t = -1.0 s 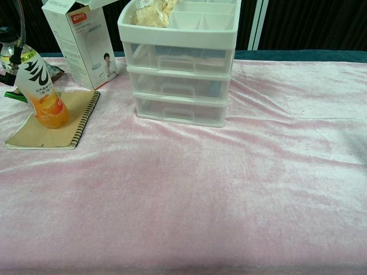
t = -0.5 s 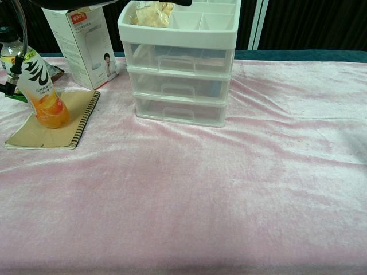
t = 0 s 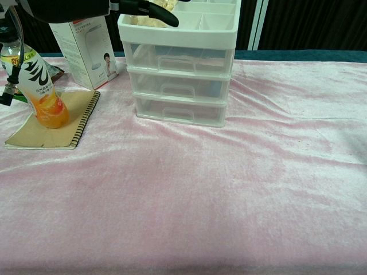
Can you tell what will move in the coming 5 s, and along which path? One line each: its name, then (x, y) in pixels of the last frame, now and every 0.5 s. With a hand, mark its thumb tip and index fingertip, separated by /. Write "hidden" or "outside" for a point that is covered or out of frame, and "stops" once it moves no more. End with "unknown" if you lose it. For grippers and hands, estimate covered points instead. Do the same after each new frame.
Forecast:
clear plastic drawer: (180, 50) (180, 50) (180, 50) (180, 50) (180, 50) (180, 50) (182, 51) (184, 52) (184, 56) (185, 61) (186, 66)
black five-fingered robot hand: outside (144, 28)/(176, 14) (141, 97)/(156, 69) (157, 98)/(170, 74) (168, 90)/(182, 69) (176, 91)/(189, 71) (184, 93)/(195, 72) (187, 96)/(198, 73) (187, 105)/(201, 77) (185, 109)/(203, 80) (182, 119)/(204, 87)

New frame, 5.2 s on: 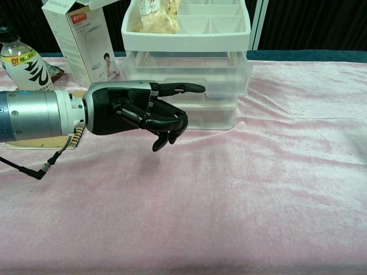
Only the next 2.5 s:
clear plastic drawer: (186, 69) (189, 78) stops
black five-fingered robot hand: (181, 123)/(205, 89) (178, 142)/(208, 105) (162, 158)/(200, 116) (89, 157)/(136, 104) (10, 138)/(61, 78) outside

